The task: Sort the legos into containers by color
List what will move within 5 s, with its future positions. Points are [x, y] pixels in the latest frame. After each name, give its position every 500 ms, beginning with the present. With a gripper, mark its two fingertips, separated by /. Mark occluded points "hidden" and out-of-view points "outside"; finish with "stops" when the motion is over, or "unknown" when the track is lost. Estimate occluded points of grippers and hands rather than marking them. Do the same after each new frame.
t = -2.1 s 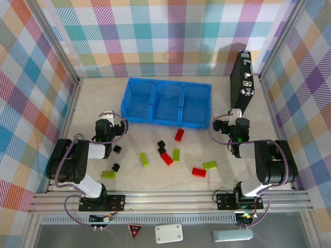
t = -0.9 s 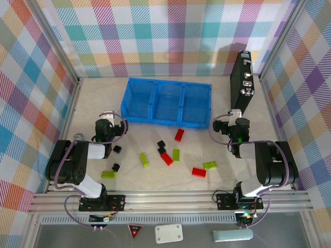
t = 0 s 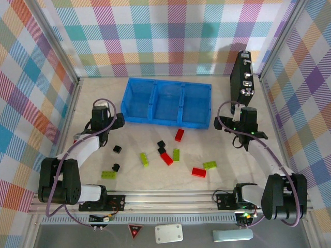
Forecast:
black lego brick: [117, 149] [117, 149] [117, 149] [117, 149] [117, 149] [117, 149] [117, 149] [117, 144] [118, 126] [128, 115] [135, 113]
robot's left gripper: [101, 120]/[119, 116] [108, 131]/[125, 126] [112, 145]/[128, 140] [112, 150]/[126, 147] [116, 152]/[126, 149] [118, 152]/[125, 150] [118, 150]/[124, 149] [118, 147]/[123, 146] [119, 127]/[124, 126] [132, 112]/[137, 112] [135, 113]/[140, 113]
robot's right gripper: [218, 120]/[235, 122] [214, 133]/[227, 139] [211, 138]/[224, 144] [211, 139]/[225, 144] stops

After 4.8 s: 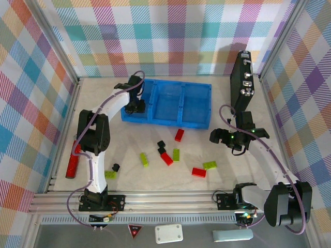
robot's left gripper: [136, 111]/[141, 111] [134, 121]/[139, 121] [136, 114]/[141, 114] [138, 109]/[143, 109] [137, 109]/[142, 109] [134, 110]/[139, 109] [134, 110]/[139, 109] [133, 111]/[139, 111] [131, 109]/[138, 109] [123, 103]/[131, 102] [116, 113]/[124, 113]
robot's right gripper: [212, 139]/[227, 143] [213, 138]/[228, 143] [212, 139]/[227, 144] [213, 138]/[228, 143] [213, 139]/[228, 144] [213, 139]/[228, 144] [213, 139]/[228, 144] [213, 138]/[228, 143] [211, 138]/[226, 143] [203, 147]/[218, 150] [199, 158]/[215, 161]

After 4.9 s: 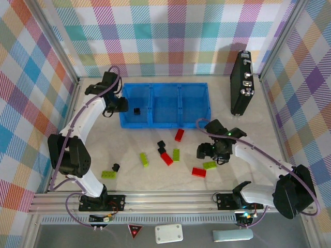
red lego brick: [199, 172] [199, 172] [199, 172] [198, 172] [198, 167] [197, 147] [195, 125] [196, 113] [194, 110] stops
robot's left gripper: [116, 109]/[124, 108] [116, 116]/[124, 116] [115, 114]/[123, 114] [115, 114]/[123, 114] [114, 114]/[122, 114] [114, 113]/[122, 114] [112, 111]/[121, 112] stops
robot's right gripper: [201, 156]/[216, 159] [193, 165]/[210, 171] [191, 169]/[208, 174] [191, 171]/[204, 175] [194, 169]/[206, 172] [189, 150]/[202, 150] [188, 124]/[200, 124] [190, 114]/[201, 114] [188, 111]/[198, 111] stops

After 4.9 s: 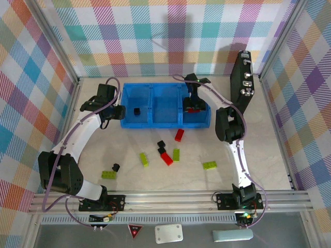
black lego brick: [116, 167] [116, 167] [116, 167] [116, 167] [116, 167] [116, 167] [116, 167] [119, 169] [123, 171] [126, 170] [127, 163]
robot's left gripper: [111, 111]/[121, 112] [112, 111]/[121, 112] [115, 113]/[124, 113] [117, 115]/[126, 114] [127, 136]/[136, 135] [118, 151]/[127, 149] [111, 164]/[122, 159] [117, 167]/[125, 163] [120, 170]/[128, 166] [124, 170]/[128, 168] [125, 163]/[129, 161]
robot's right gripper: [188, 111]/[199, 110] [188, 108]/[201, 108] [189, 106]/[203, 105] [188, 119]/[202, 118] [189, 127]/[203, 126] [189, 130]/[202, 130] [188, 132]/[202, 131] stops

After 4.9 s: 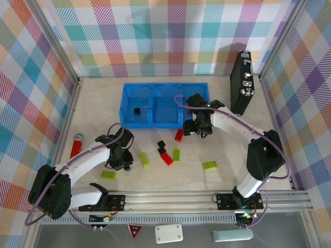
black lego brick: [127, 167] [129, 147] [130, 122] [138, 109] [141, 110] [142, 111] stops
robot's left gripper: [124, 166]/[128, 165] [126, 146]/[131, 145] [128, 122]/[132, 121] [136, 109]/[140, 108] [139, 108]/[143, 108] [140, 111]/[144, 110] [140, 111]/[145, 110] [138, 106]/[143, 105] [131, 112]/[137, 112] [131, 118]/[136, 118] [131, 117]/[137, 117]
robot's right gripper: [187, 133]/[201, 132] [190, 135]/[204, 133] [195, 136]/[209, 136] [198, 137]/[213, 136] [200, 138]/[216, 138] [201, 139]/[217, 139] [202, 139]/[217, 139] [203, 146]/[218, 146] [204, 159]/[219, 160] [202, 163]/[216, 163] [200, 167]/[214, 166]

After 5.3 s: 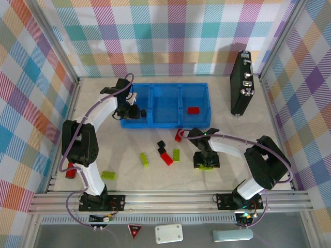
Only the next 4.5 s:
lime green lego brick: [206, 166] [194, 153] [182, 139] [172, 128] [169, 125] [166, 121] [163, 119] stops
robot's left gripper: [132, 117]/[137, 117] [132, 117]/[138, 117] [131, 117]/[137, 117] [129, 117]/[135, 117] [124, 115]/[129, 115] [121, 113]/[127, 112] stops
robot's right gripper: [199, 167]/[212, 167] [195, 164]/[208, 163] [180, 146]/[192, 146] [164, 127]/[177, 126] [158, 117]/[170, 116] [158, 118]/[169, 118] [158, 119]/[169, 118] [157, 118]/[170, 118] [156, 112]/[169, 112] [156, 116]/[169, 114]

